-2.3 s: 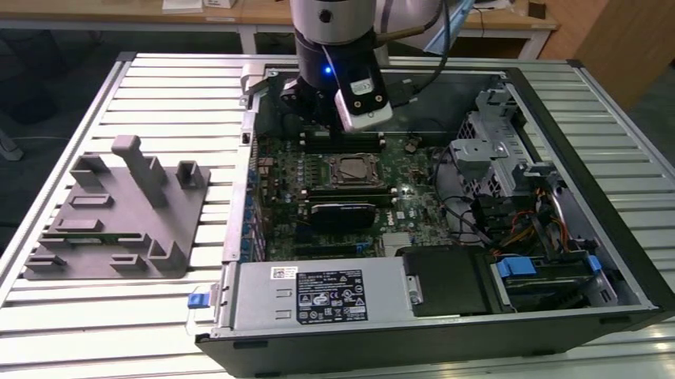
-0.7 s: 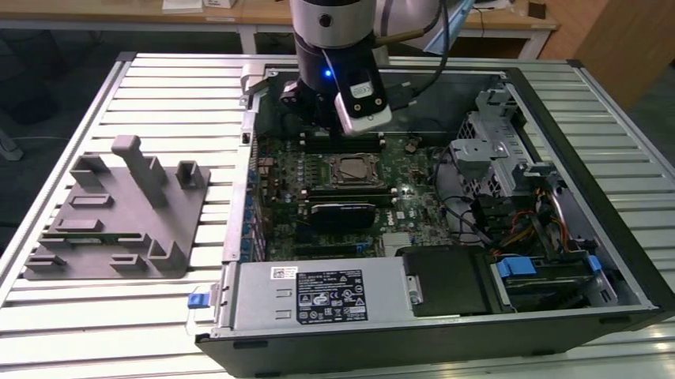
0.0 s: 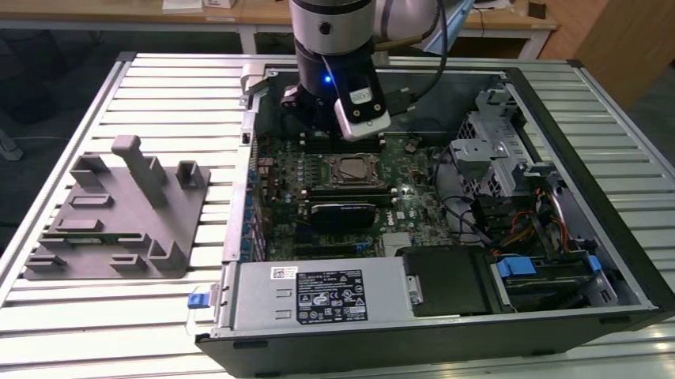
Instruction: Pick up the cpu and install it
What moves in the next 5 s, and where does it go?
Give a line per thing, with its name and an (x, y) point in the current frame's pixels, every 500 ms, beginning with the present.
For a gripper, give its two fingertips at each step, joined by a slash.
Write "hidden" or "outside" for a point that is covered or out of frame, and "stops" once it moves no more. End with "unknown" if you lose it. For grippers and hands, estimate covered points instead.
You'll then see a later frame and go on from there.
gripper: (336, 146)/(336, 146) (336, 147)/(335, 147) (336, 149)/(335, 149) (336, 149)/(335, 149) (336, 152)/(335, 152) (336, 155)/(335, 155) (336, 156)/(335, 156) (336, 158)/(336, 158) (338, 159)/(338, 159) stops

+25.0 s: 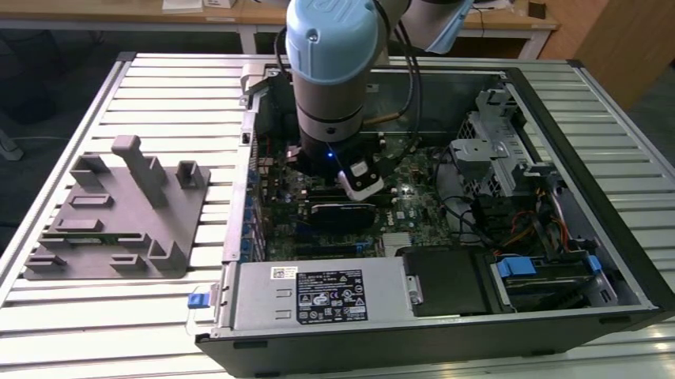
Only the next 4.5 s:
gripper: (329, 181)/(329, 181) (333, 180)/(333, 180) (334, 179)/(333, 179) (334, 175)/(334, 175) (334, 172)/(334, 172) (333, 172)/(332, 172) (328, 172)/(327, 172) (324, 172)/(324, 172) (324, 170)/(324, 170) (324, 165)/(324, 165)

